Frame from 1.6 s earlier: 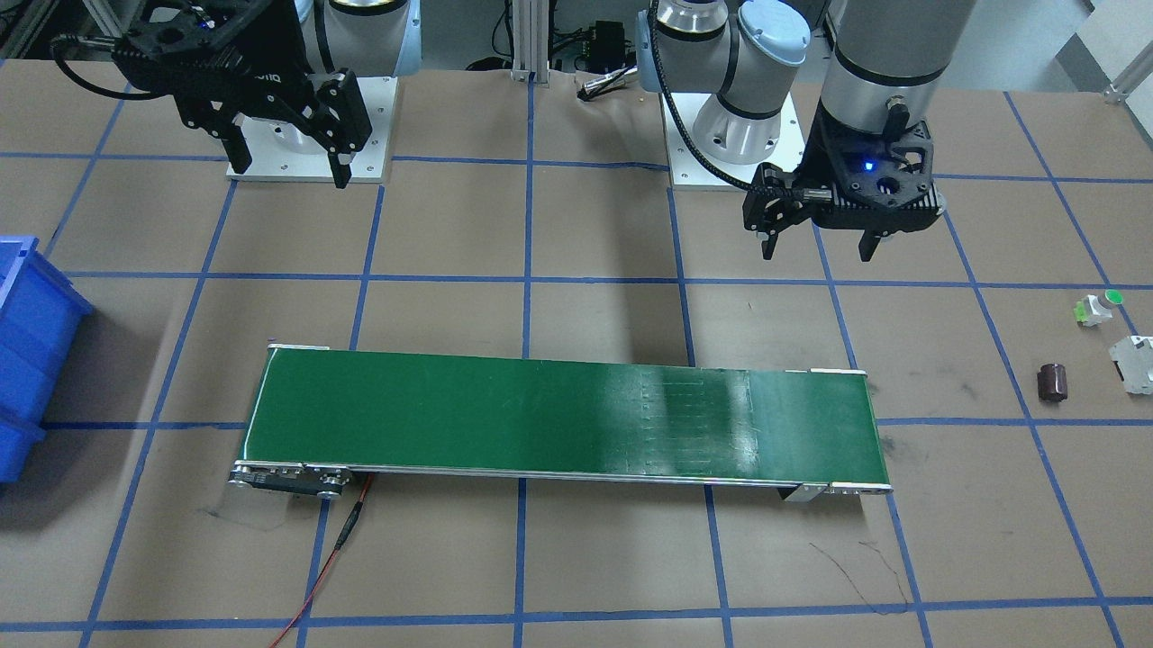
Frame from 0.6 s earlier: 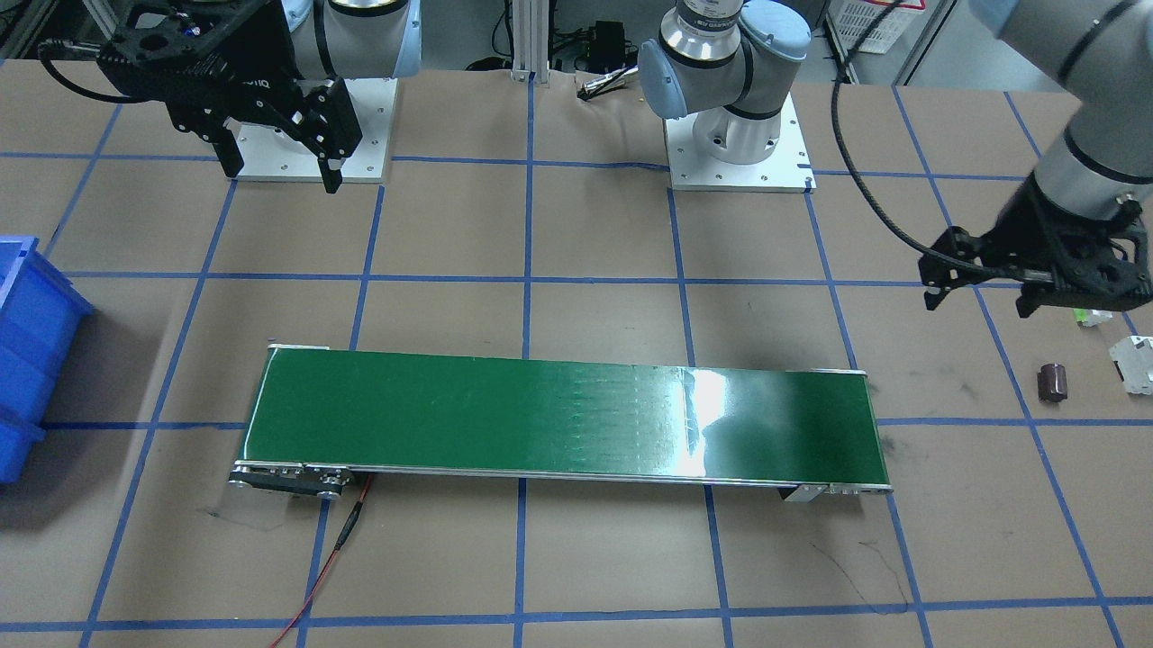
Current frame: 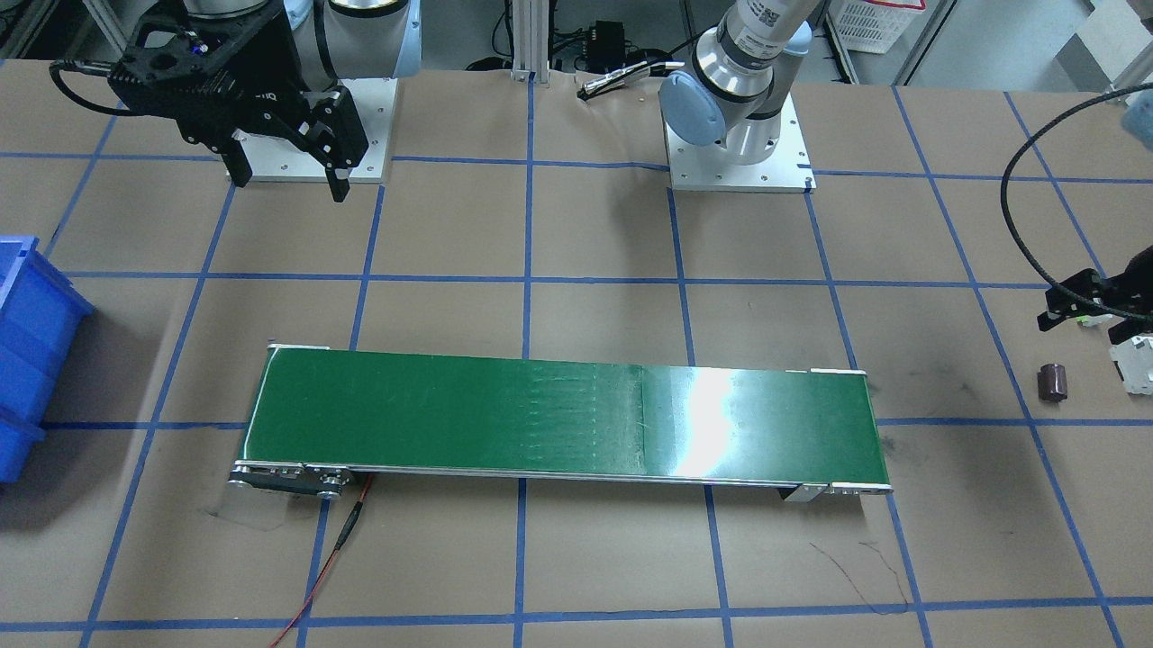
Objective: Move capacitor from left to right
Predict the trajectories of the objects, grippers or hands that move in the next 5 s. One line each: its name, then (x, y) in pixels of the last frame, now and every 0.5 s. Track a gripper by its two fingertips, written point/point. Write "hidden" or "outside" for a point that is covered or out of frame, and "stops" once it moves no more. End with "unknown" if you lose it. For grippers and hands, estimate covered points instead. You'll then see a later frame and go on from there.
dark cylindrical capacitor: (1052, 382) (1052, 382) (1052, 382) (1052, 382) (1052, 382) (1058, 381) (1076, 380) (1059, 386) (990, 402) (930, 419) (885, 440)
robot's left gripper: (1109, 336)/(1043, 325) (1099, 368)/(1040, 354) (1088, 378)/(1031, 366) (1082, 381)/(1030, 366) (1076, 383)/(1027, 368) (1064, 388)/(1038, 380) (1080, 379)/(1058, 373) (1075, 384)/(1048, 377) (987, 404)/(958, 399) (928, 420)/(900, 416) (888, 439)/(862, 436)

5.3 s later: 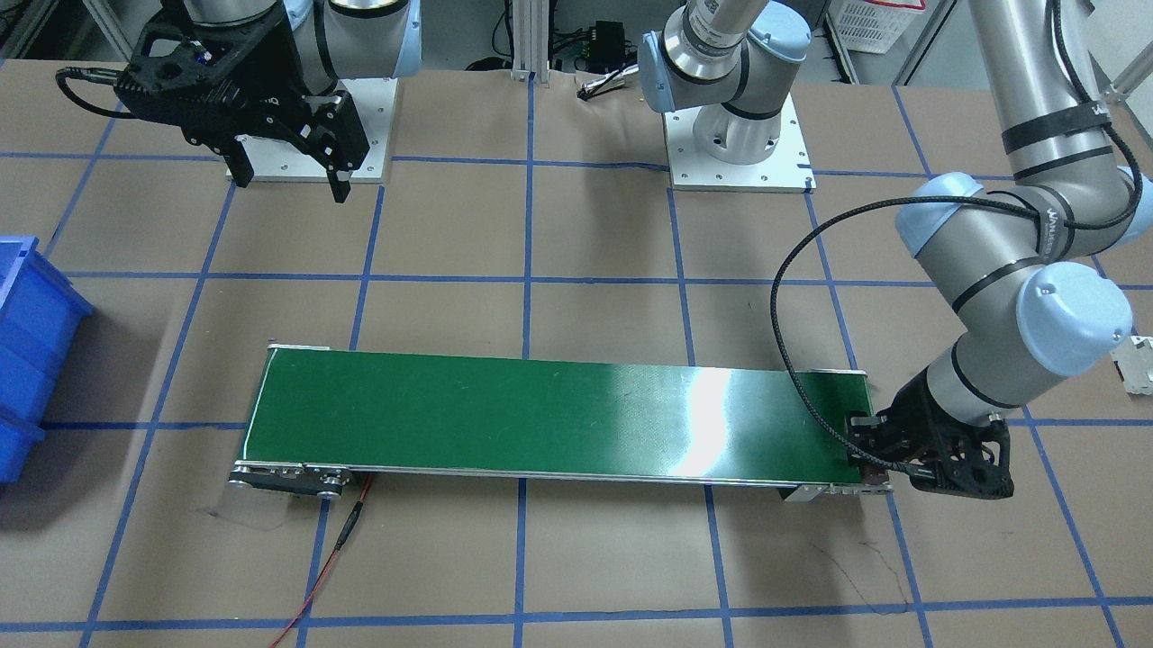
dark cylindrical capacitor: (870, 454) (861, 440) (839, 436) (812, 433) (781, 432) (741, 430) (700, 429) (657, 428) (611, 425) (576, 425) (548, 424)
robot's left gripper: (878, 462)/(853, 459) (866, 449)/(842, 446) (854, 434)/(831, 431) (860, 424)/(812, 424) (881, 374)/(806, 373) (893, 314)/(814, 314) stops
robot's right gripper: (342, 200)/(253, 186) (343, 207)/(254, 194) (350, 236)/(262, 225) (361, 304)/(278, 293) (338, 383)/(258, 372) (335, 429)/(260, 422) (351, 433)/(280, 427) (357, 433)/(286, 428) (372, 432)/(304, 430) stops

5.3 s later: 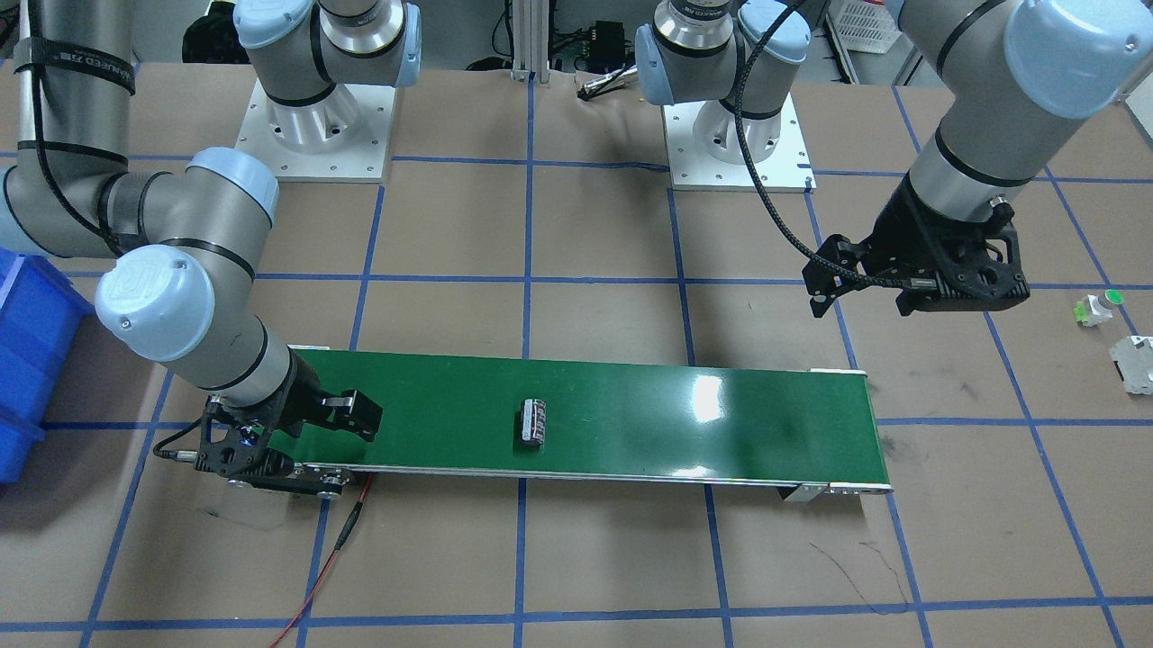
dark cylindrical capacitor: (533, 423) (494, 421) (455, 419) (416, 418) (389, 418) (356, 416) (314, 413) (272, 410) hidden hidden hidden
robot's right gripper: (374, 435)/(306, 431) (376, 435)/(310, 430) (383, 431)/(316, 426) (389, 428)/(323, 424) (390, 427)/(324, 423) (385, 424)/(319, 420) (353, 417)/(311, 416) (307, 416)/(281, 415) (168, 415)/(136, 413) outside outside

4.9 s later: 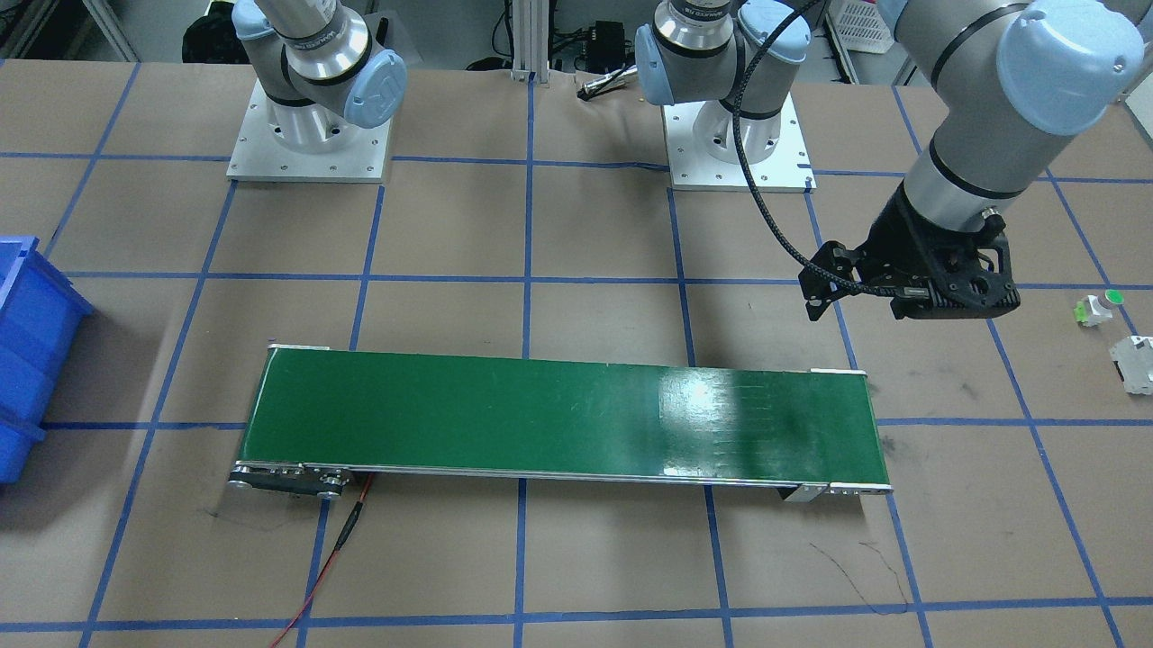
robot's right gripper: outside outside outside outside outside outside outside outside (76, 232)/outside (196, 227)/(85, 221) (242, 222)/(134, 217)

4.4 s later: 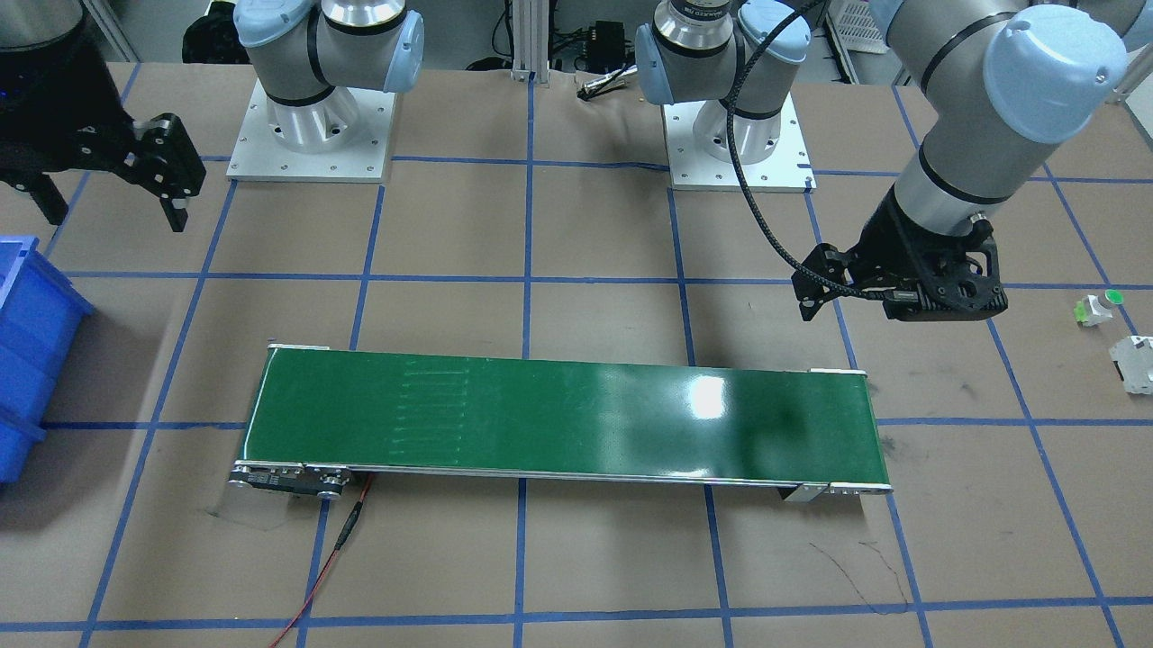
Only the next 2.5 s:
robot's right gripper: (179, 228)/(66, 222) (235, 222)/(126, 218) (281, 222)/(177, 216) (293, 222)/(189, 218) (310, 224)/(208, 223) (312, 224)/(212, 224)

